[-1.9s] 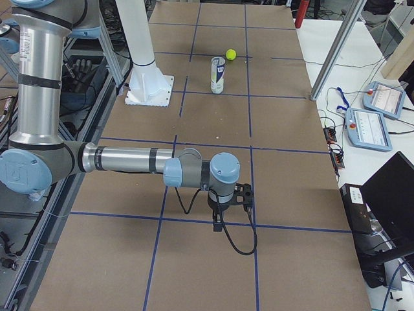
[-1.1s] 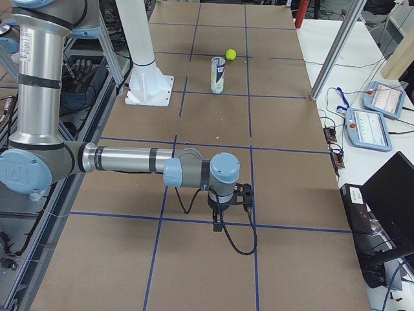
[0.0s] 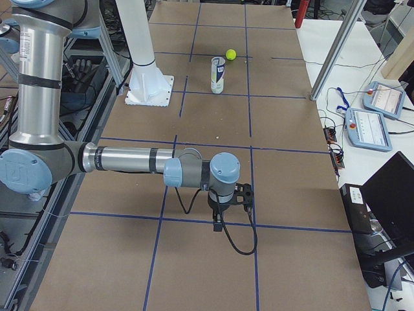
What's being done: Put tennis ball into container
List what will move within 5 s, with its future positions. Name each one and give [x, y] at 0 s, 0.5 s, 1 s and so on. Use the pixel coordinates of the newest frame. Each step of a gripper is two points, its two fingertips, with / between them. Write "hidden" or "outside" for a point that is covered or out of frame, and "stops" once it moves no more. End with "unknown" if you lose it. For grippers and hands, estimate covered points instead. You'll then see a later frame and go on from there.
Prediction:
yellow tennis ball: [231, 54] [231, 54] [231, 54] [231, 54] [231, 54] [231, 54] [231, 54] [231, 51] [231, 43] [229, 38] [226, 35]
robot's left gripper: [242, 4]/[242, 9] [235, 18]/[236, 23] [230, 34]/[232, 39] [231, 45]/[234, 50] [230, 51]/[232, 58] [230, 53]/[232, 60] [228, 55]/[230, 62] [228, 57]/[229, 62] [228, 49]/[229, 53] [229, 36]/[231, 40] [219, 43]/[222, 46]

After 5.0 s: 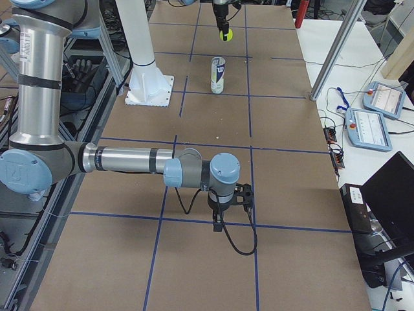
yellow tennis ball: [226, 35] [221, 45] [218, 54] [219, 62] [218, 64] stops
robot's left gripper: [219, 43]/[222, 46] [213, 53]/[216, 57] [213, 56]/[217, 61] [213, 55]/[218, 61] [213, 52]/[218, 59] [219, 44]/[222, 51] [233, 31]/[233, 38] [242, 17]/[240, 23] outside/[239, 2] outside outside

